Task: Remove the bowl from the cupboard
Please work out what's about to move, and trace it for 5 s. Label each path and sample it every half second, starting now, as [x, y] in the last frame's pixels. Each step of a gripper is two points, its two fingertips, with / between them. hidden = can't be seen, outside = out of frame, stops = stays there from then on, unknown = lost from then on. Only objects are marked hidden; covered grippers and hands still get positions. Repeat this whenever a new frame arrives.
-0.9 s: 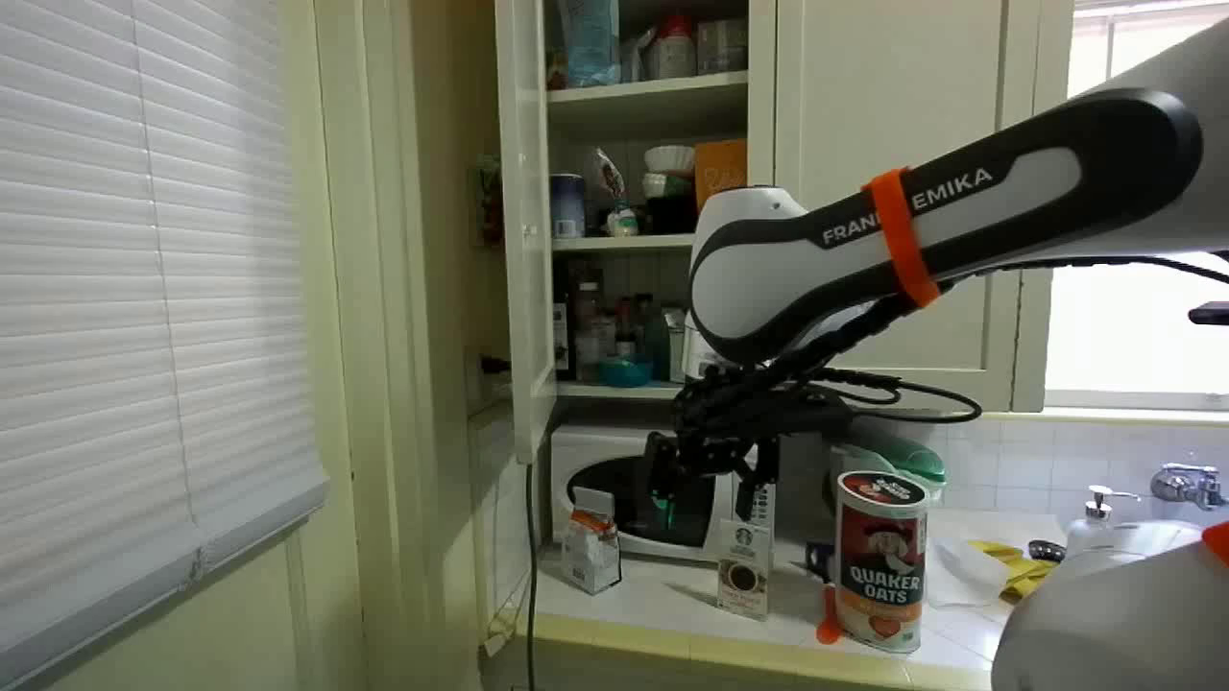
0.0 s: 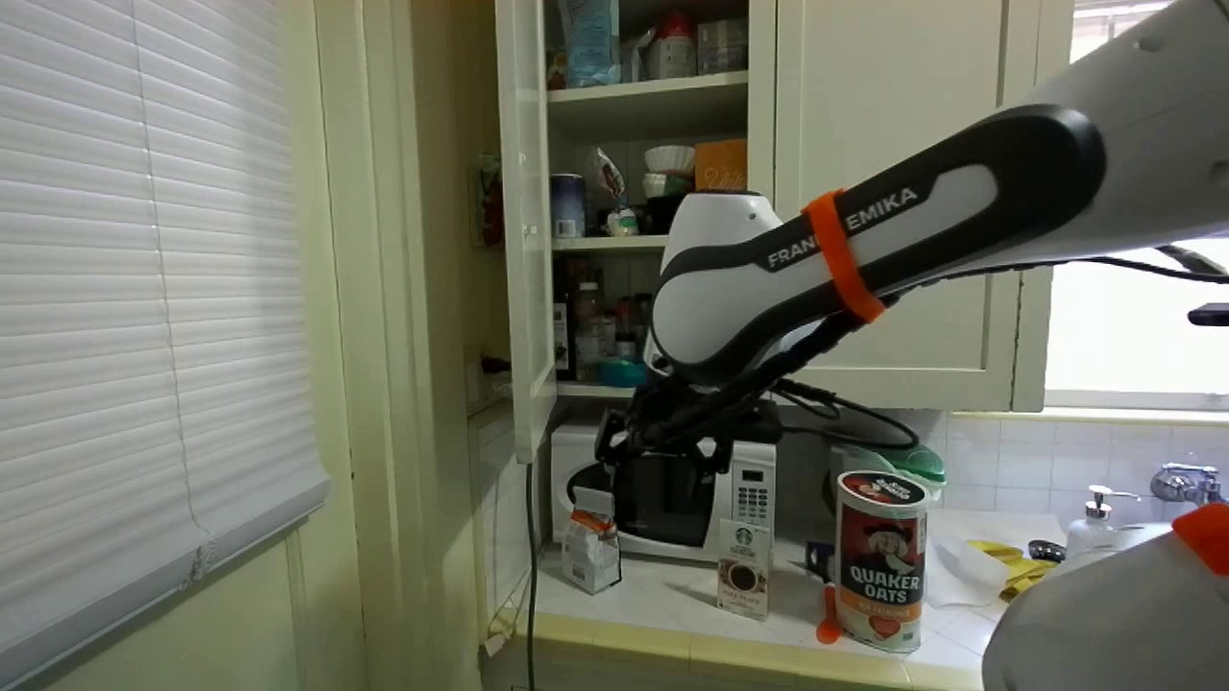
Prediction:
teal bowl: [626, 372] hidden [626, 372] [626, 372] [626, 372] [626, 372] [626, 372] [626, 372] [627, 369] [642, 358] [663, 370]
gripper: [688, 497]/[617, 491] [674, 419]/[618, 402] [654, 402]/[613, 377] [631, 378]/[600, 348] [659, 364]/[629, 336] [662, 376]/[635, 351] [650, 374]/[628, 351] [654, 372]/[641, 358] [650, 372]/[648, 371] [670, 362]/[669, 362] [696, 377]/[694, 377]

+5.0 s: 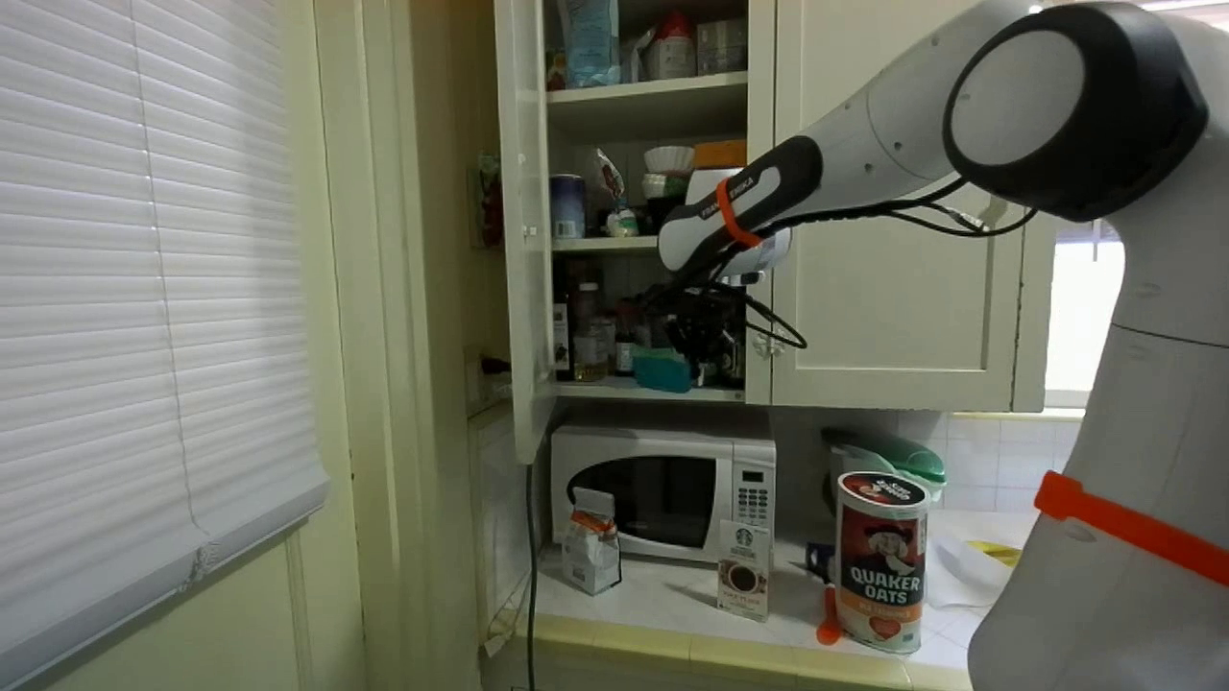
teal bowl: [663, 370] [682, 419] [693, 455] [710, 513] [701, 518] [690, 531] [679, 543] [683, 565] [674, 577] [668, 587] [666, 593]
gripper: [696, 377]/[694, 377] [721, 424]/[719, 424] [731, 456]/[728, 456] [747, 518]/[745, 518] [737, 523]/[735, 522] [692, 529]/[690, 529] [704, 546]/[702, 545] [717, 573]/[715, 572] [705, 585]/[703, 584] [704, 586]/[693, 582] [714, 579]/[676, 563]

